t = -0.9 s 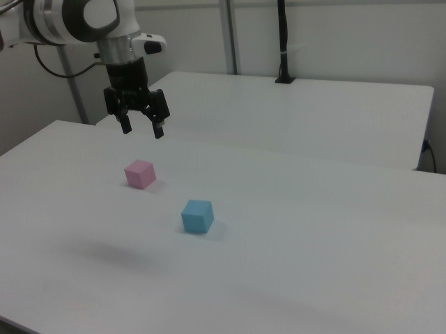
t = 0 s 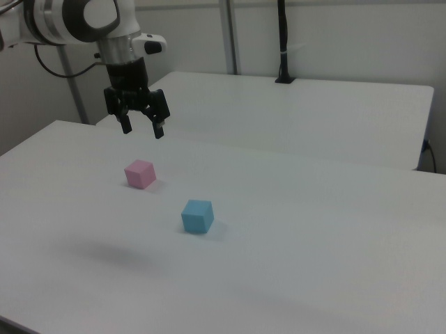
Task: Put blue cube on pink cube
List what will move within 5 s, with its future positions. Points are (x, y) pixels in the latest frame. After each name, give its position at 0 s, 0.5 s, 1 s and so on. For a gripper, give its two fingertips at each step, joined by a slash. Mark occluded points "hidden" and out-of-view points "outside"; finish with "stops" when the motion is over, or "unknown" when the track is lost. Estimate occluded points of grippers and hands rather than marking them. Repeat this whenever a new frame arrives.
blue cube: (198, 216) (198, 216) (198, 216) (198, 216) (198, 216) (198, 216) (198, 216) (187, 199) (173, 178) (160, 158) (150, 152)
robot gripper: (127, 132)/(159, 137) (128, 133)/(160, 138) (129, 133)/(161, 138) (145, 148)/(177, 152) (171, 173)/(205, 176) (177, 193)/(210, 195) (177, 211)/(209, 212) (168, 197)/(197, 199) (157, 177)/(183, 181) (147, 156)/(169, 162) (139, 150)/(158, 157)

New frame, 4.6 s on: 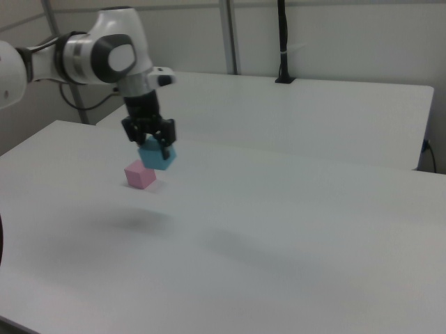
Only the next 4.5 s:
blue cube: (157, 153) (149, 151) (140, 149) (136, 152) (134, 158) stops
robot gripper: (144, 152)/(166, 158) (137, 149)/(156, 156) (130, 147)/(146, 155) (126, 149)/(141, 157) (124, 155)/(139, 163) (122, 154)/(140, 163) (126, 142)/(148, 151) (130, 130)/(155, 139) (132, 134)/(161, 142) (133, 137)/(164, 145)

